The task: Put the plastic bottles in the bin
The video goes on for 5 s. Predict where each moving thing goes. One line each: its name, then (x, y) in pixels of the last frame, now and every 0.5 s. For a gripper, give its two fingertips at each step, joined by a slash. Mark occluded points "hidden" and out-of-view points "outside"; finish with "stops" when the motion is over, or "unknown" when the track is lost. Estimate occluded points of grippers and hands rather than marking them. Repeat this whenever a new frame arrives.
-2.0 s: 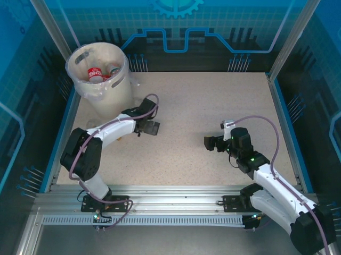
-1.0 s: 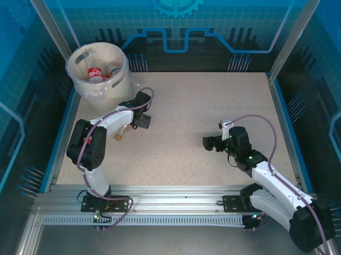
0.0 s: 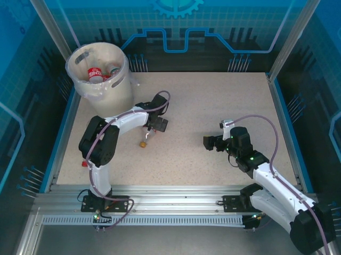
plastic bottle with yellow cap: (155, 124) (155, 118) (156, 112) (151, 101) (120, 67) (97, 42) (101, 52) (102, 58) (102, 61) stops
robot's left gripper: (144, 120)/(160, 126) (148, 110)/(164, 114) (152, 115)/(162, 118) (156, 87)/(166, 90) (100, 37)/(112, 35) (79, 23)/(91, 19) (86, 35)/(98, 33) (93, 47)/(107, 46) (91, 48)/(110, 47) (94, 53)/(106, 52) (94, 59)/(110, 57)

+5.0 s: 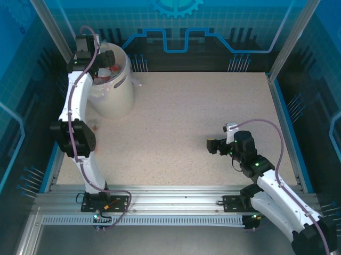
plastic bottle with red cap: (90, 142) (90, 142) (90, 142) (90, 142) (93, 142) (94, 142) (91, 137) (68, 128) (64, 91) (82, 53) (97, 43)
robot's left gripper: (94, 59)/(110, 57) (78, 53)/(101, 51) (60, 127)/(77, 113) (76, 145)/(91, 132) (84, 148)/(101, 139) (89, 148)/(102, 144) (87, 141)/(98, 137) (67, 141)/(77, 134) (57, 100)/(67, 93) (83, 57)/(94, 54) (96, 49)/(106, 47)
robot's right gripper: (210, 139)/(227, 136) (207, 139)/(225, 135) (206, 130)/(223, 126) (207, 125)/(223, 122) (206, 124)/(222, 121) (206, 125)/(222, 122) (206, 126)/(223, 122) (207, 126)/(224, 122) (208, 126)/(225, 123) (208, 128)/(225, 124) (210, 130)/(228, 126)

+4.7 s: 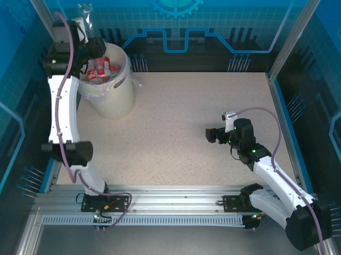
plastic bottle with yellow cap: (102, 63) (102, 63) (102, 63) (102, 64) (102, 64) (100, 65) (98, 72) (97, 73) (97, 73) (96, 72) (94, 72)
plastic bottle with red cap: (93, 40) (100, 45) (108, 50) (115, 55) (115, 58) (114, 60) (105, 63) (86, 61) (72, 63) (74, 68) (73, 73)
white bin with plastic liner: (103, 81) (103, 81) (103, 81) (103, 81) (103, 81) (102, 83) (100, 88) (100, 89) (100, 89) (98, 89) (96, 90)
robot's left gripper: (90, 47)/(100, 44) (101, 52)/(110, 50) (107, 61)/(117, 59) (100, 62)/(120, 59) (101, 50)/(119, 48) (109, 61)/(119, 60) (103, 68)/(112, 66) (76, 58)/(85, 54) (67, 65)/(76, 61) (72, 74)/(80, 70) (67, 77)/(84, 68)

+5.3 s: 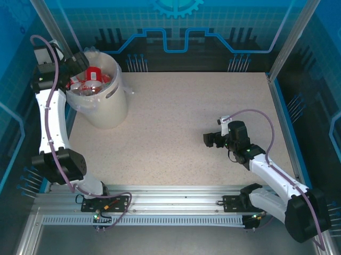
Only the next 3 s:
robot's left gripper: (62, 69)/(82, 60) (72, 69)/(96, 64) (117, 117)/(138, 120) (107, 126)/(127, 125) (107, 122)/(126, 121) (109, 120)/(127, 119) (109, 119)/(127, 118)
robot's right gripper: (206, 134)/(224, 130) (207, 134)/(225, 129) (215, 128)/(234, 124) (220, 133)/(239, 130) (221, 124)/(240, 121) (221, 120)/(240, 118) (221, 120)/(240, 118)

